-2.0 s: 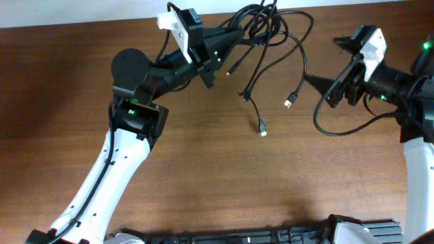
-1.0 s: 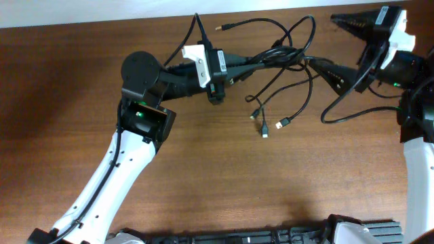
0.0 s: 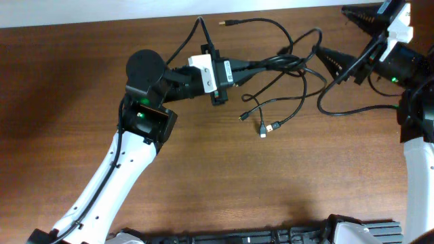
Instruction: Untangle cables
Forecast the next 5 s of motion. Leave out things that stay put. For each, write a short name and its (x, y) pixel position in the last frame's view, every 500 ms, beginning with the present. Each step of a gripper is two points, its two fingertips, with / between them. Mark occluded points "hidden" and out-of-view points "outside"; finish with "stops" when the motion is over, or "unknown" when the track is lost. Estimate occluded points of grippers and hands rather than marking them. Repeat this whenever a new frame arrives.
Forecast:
black cable with gold plug: (285, 79) (284, 73) (284, 73) (290, 79) (297, 83) (293, 83) (279, 73) (277, 76) (271, 64) (265, 53) (260, 60)
thin black cable: (275, 77) (275, 70) (275, 71) (280, 78) (287, 83) (284, 79) (273, 71) (274, 77) (272, 70) (269, 64) (266, 73)
thick black cable: (281, 62) (278, 56) (278, 57) (282, 63) (288, 67) (284, 64) (272, 54) (272, 59) (267, 52) (263, 45) (260, 54)
robot's left gripper: (264, 65)/(264, 65) (260, 47)/(260, 47) (265, 59)/(265, 59) (278, 71)/(278, 71) (278, 76)/(278, 76) (280, 65)/(280, 65) (259, 56)/(259, 56) (259, 54)/(259, 54) (279, 77)/(279, 77) (219, 59)/(219, 59) (188, 53)/(188, 53)
robot's right gripper: (315, 46)/(342, 11) (304, 54)/(328, 22) (304, 55)/(326, 19) (305, 52)/(328, 13) (306, 47)/(332, 6) (304, 54)/(326, 17) (311, 51)/(334, 18) (290, 69)/(304, 29) (304, 20)/outside outside (374, 11)/(424, 10)

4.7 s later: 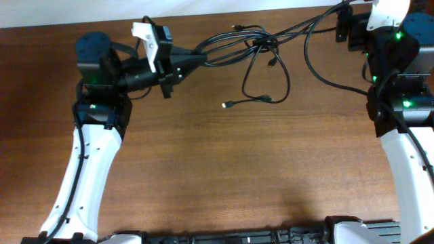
black cable with gold plug: (262, 49) (258, 67) (256, 79) (260, 68) (255, 63) (249, 60) (265, 50) (292, 59) (301, 61) (293, 76) (273, 69)
thin black cable: (269, 61) (264, 81) (261, 94) (267, 83) (263, 78) (257, 75) (274, 63) (301, 66) (309, 69) (298, 84) (280, 78)
thick black cable: (261, 43) (258, 62) (257, 75) (262, 63) (258, 57) (252, 54) (268, 47) (294, 55) (302, 57) (294, 71) (276, 62)
robot's left gripper: (204, 56)/(204, 56) (201, 57)/(201, 57) (224, 60)/(224, 60) (220, 38)/(220, 38) (221, 35)/(221, 35) (220, 33)/(220, 33) (226, 49)/(226, 49) (253, 78)/(253, 78) (255, 83)/(255, 83) (255, 86)/(255, 86) (251, 58)/(251, 58)
robot's right gripper: (351, 2)/outside (360, 17)/(407, 11) (334, 35)/(371, 24) (314, 40)/(330, 49) (261, 47)/(265, 53) (259, 52)/(260, 53) (302, 14)/(302, 14) outside outside outside (309, 49)/(326, 59)

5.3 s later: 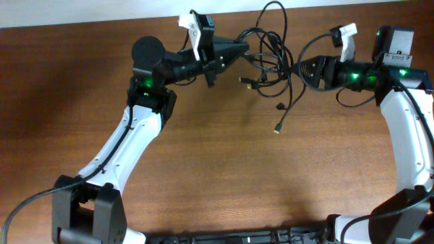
black cable with gold plug: (269, 61) (268, 59) (266, 59) (259, 49) (242, 49) (247, 56) (264, 60) (276, 63) (282, 66) (263, 74) (252, 77)
thin black cable: (277, 70) (275, 69) (273, 68) (267, 60) (248, 64) (253, 73) (269, 78) (280, 77) (285, 77) (267, 86) (256, 91)
thick black cable: (272, 55) (270, 53) (268, 54) (270, 48) (259, 53) (261, 64) (274, 67) (283, 65) (285, 65) (265, 76) (253, 82)
robot's left gripper: (247, 45)/(247, 45) (249, 44)/(249, 44) (250, 41)/(250, 41) (247, 40)/(247, 40) (223, 37)/(223, 37) (233, 40)/(233, 40) (255, 50)/(255, 50) (251, 49)/(252, 52) (224, 38)/(227, 76) (258, 49)/(261, 75) (263, 60)/(263, 61)
robot's right gripper: (293, 67)/(306, 67) (277, 67)/(289, 54) (282, 64)/(284, 62) (322, 58)/(322, 58) (333, 56)/(352, 58) (285, 63)/(303, 59) (278, 66)/(291, 62) (286, 65)/(286, 65) (299, 60)/(299, 60) (277, 70)/(277, 70) (261, 78)/(261, 78)

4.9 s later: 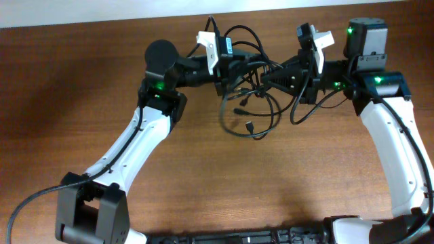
black cable with gold plug: (251, 78) (256, 73) (251, 69) (244, 55) (240, 43) (247, 43) (254, 52) (256, 54) (226, 34) (217, 27) (214, 24)
thin black cable: (254, 93) (260, 85) (262, 83) (252, 64) (246, 49) (252, 49) (257, 62) (262, 62) (232, 43) (224, 37) (221, 34)
thick black cable: (251, 83) (259, 78) (262, 62) (255, 49) (250, 38) (257, 39) (268, 44) (263, 46) (230, 26) (225, 23) (227, 24)
robot's left gripper: (264, 60)/(264, 61) (254, 50)/(254, 51) (242, 60)/(242, 60) (240, 50)/(240, 50) (220, 26)/(220, 26) (234, 26)/(234, 26) (241, 43)/(241, 43) (237, 34)/(237, 34) (197, 20)/(197, 20) (239, 35)/(239, 35) (169, 15)/(169, 15)
robot's right gripper: (262, 77)/(262, 77) (275, 69)/(275, 69) (301, 29)/(301, 29) (311, 47)/(320, 43) (281, 55)/(291, 52) (277, 45)/(278, 60) (297, 16)/(297, 16) (308, 44)/(319, 63) (274, 68)/(294, 81) (248, 58)/(258, 57) (256, 64)/(256, 64)

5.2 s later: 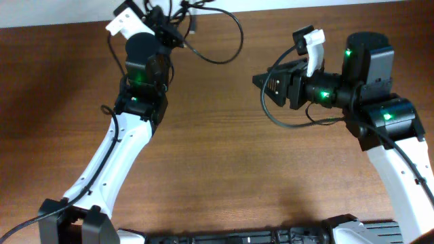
black cable with gold plug: (183, 10) (237, 36) (255, 46) (263, 53) (274, 57) (269, 51) (235, 47) (208, 66) (213, 92) (231, 105) (231, 105)
thin black cable: (189, 12) (244, 36) (260, 52) (264, 65) (272, 72) (272, 61) (244, 57) (215, 74) (213, 86) (229, 96) (229, 96)
thick black cable: (203, 24) (250, 41) (263, 45) (267, 47) (275, 45) (272, 36) (239, 35) (203, 56) (197, 81) (202, 89) (202, 89)
robot's left gripper: (159, 9)/(159, 9) (223, 20)/(223, 20) (189, 6)/(189, 6) (248, 32)/(248, 32) (266, 53)/(266, 53) (235, 44)/(235, 44) (169, 7)/(169, 7) (186, 10)/(188, 12) (181, 9)/(207, 31) (127, 50)/(161, 49) (115, 62)/(148, 56)
robot's right gripper: (255, 78)/(269, 70) (258, 69)/(281, 62) (260, 86)/(276, 80) (280, 42)/(315, 41) (298, 35)/(338, 38) (331, 37)/(367, 52) (377, 43)/(413, 66) (334, 47)/(371, 52) (317, 55)/(351, 52) (260, 73)/(287, 62) (261, 91)/(287, 102)

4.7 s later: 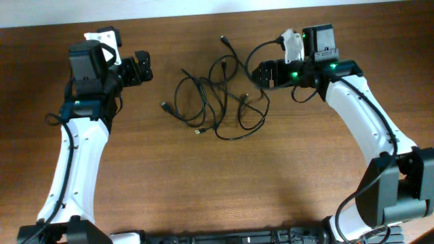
black cable with gold plug: (231, 105) (231, 105) (231, 106) (311, 64) (391, 22) (412, 61) (416, 108) stops
thin black cable: (229, 96) (229, 96) (229, 97) (239, 84) (250, 70) (252, 68) (252, 68) (252, 68) (268, 63) (349, 44) (388, 44)
thick black cable: (202, 89) (202, 89) (201, 89) (207, 86) (212, 83) (213, 83) (213, 83) (213, 82) (228, 78) (291, 62) (296, 69)
robot's right gripper: (254, 73)/(281, 70) (258, 95)/(280, 107) (260, 101)/(260, 101) outside outside outside (427, 42)/outside (273, 62)/(299, 51) (283, 56)/(283, 56) outside outside

